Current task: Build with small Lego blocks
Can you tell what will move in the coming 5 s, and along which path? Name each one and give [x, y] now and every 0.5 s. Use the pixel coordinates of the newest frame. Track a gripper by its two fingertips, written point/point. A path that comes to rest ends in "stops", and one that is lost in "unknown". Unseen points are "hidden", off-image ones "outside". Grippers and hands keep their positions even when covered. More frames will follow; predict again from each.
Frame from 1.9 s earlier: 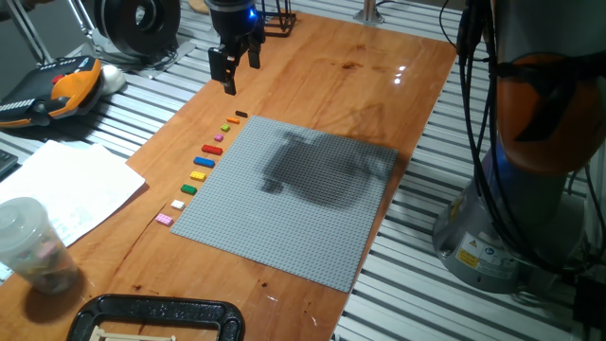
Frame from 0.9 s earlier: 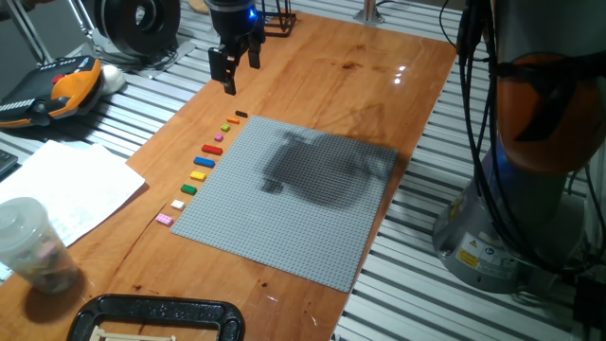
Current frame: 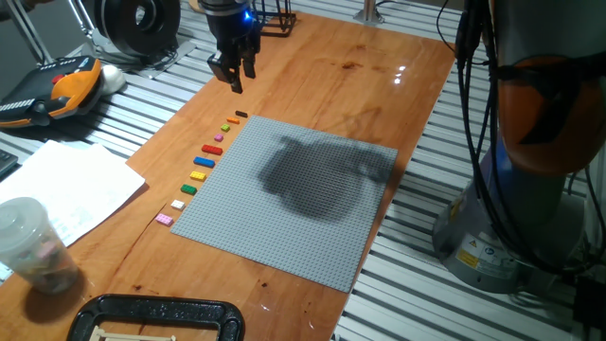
gripper: [241, 87]/[250, 76] [245, 83]/[246, 82] [244, 82]/[244, 82] [246, 82]/[246, 82] [244, 82]/[244, 82] [240, 83]/[240, 83] [240, 83]/[240, 83] [240, 83]/[240, 83] [237, 83]/[237, 83] [234, 85]/[234, 85] [232, 89]/[232, 89]

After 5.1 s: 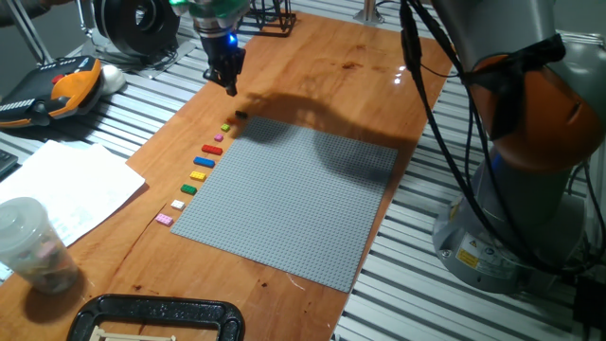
gripper: [232, 91]/[232, 91] [234, 94]/[234, 94] [234, 95]/[234, 95] [234, 95]/[234, 95] [234, 95]/[234, 95] [235, 97]/[235, 97] [237, 101]/[237, 101] [240, 106]/[240, 106] stops

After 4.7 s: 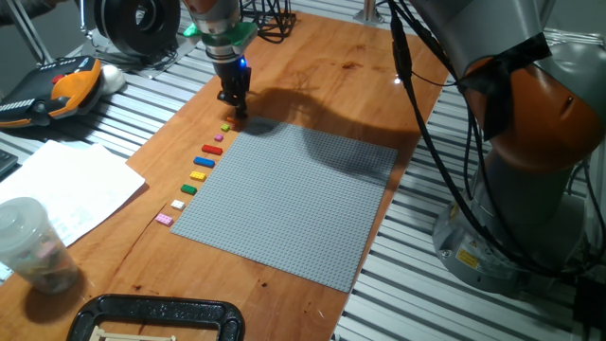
dark brown Lego brick: [241, 114] [241, 114] [241, 114] [241, 114] [242, 114] [243, 115] [243, 115] [248, 115] [252, 115] stops
gripper: [240, 109]/[241, 107] [239, 109]/[242, 105] [238, 110]/[243, 103] [238, 112]/[244, 104] [240, 115]/[244, 109] [241, 113]/[243, 111] [243, 112]/[244, 110] [247, 112]/[248, 110] [251, 113]/[253, 111] stops

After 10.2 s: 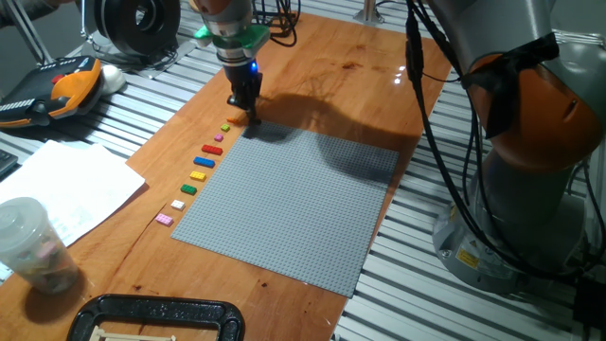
gripper: [251, 114]/[251, 114] [249, 110]/[250, 110] [245, 106]/[247, 104] [240, 108]/[242, 105] [234, 109]/[236, 107] [229, 115]/[234, 108] [230, 119]/[235, 114] [232, 118]/[234, 116] [234, 116]/[235, 115] [238, 115]/[239, 113] [244, 117]/[245, 115]

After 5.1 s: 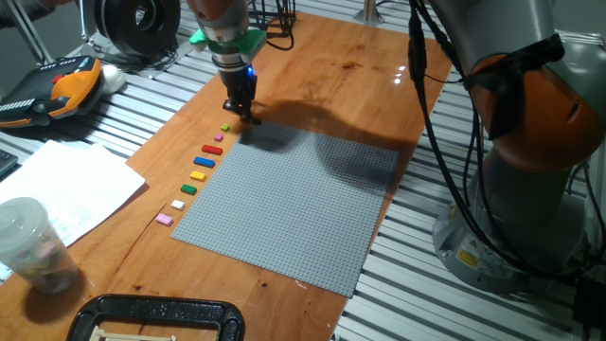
orange Lego brick: [246, 122] [249, 123] [251, 125] [249, 123] [247, 123] [248, 124] [252, 123] [255, 124] [255, 127] stops
gripper: [245, 118]/[247, 116] [249, 120]/[250, 118] [251, 121]/[252, 119] [248, 119]/[250, 117] [247, 119]/[248, 117] [248, 118]/[249, 116] [252, 119]/[254, 117] [254, 120]/[256, 118] [254, 122]/[256, 120] stops

